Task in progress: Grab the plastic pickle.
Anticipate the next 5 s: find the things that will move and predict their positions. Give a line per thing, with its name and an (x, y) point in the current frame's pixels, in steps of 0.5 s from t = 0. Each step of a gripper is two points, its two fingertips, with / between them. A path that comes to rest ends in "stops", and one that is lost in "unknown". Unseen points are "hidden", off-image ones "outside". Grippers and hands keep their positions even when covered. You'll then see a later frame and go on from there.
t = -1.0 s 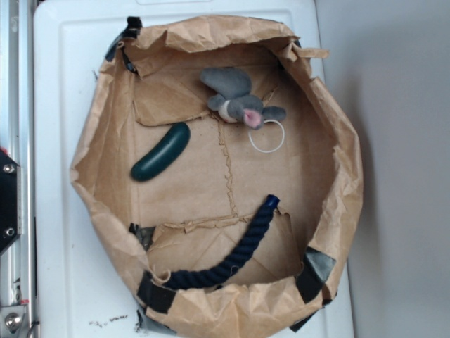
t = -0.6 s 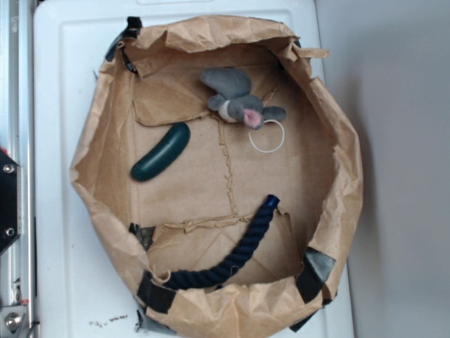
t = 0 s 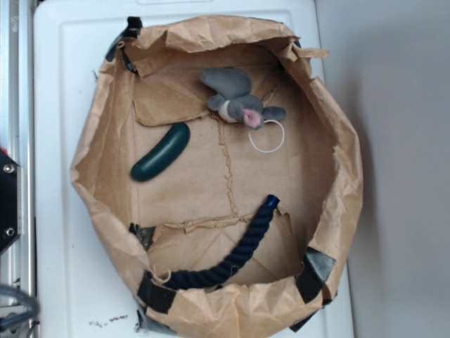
dark green plastic pickle: (161, 152) (161, 152) (161, 152) (161, 152) (161, 152) (161, 152) (161, 152) (161, 152) (161, 152) (168, 159) (170, 161)
robot gripper: outside outside (79, 99)/(84, 189) (111, 95)/(125, 177) (164, 88)/(193, 157) (205, 87)/(245, 144) (196, 106)/(234, 160) (163, 125)/(198, 173) (143, 132)/(176, 176) (138, 137)/(169, 178) (132, 141)/(161, 183)

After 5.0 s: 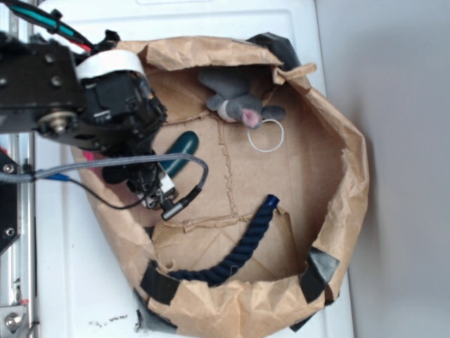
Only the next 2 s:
dark green plastic pickle: (170, 161) (171, 161) (176, 162) (184, 161) (193, 161)
robot gripper: (132, 141)/(161, 183) (152, 141)/(180, 179) (169, 145)/(196, 184) (182, 146)/(208, 182) (194, 146)/(219, 179)

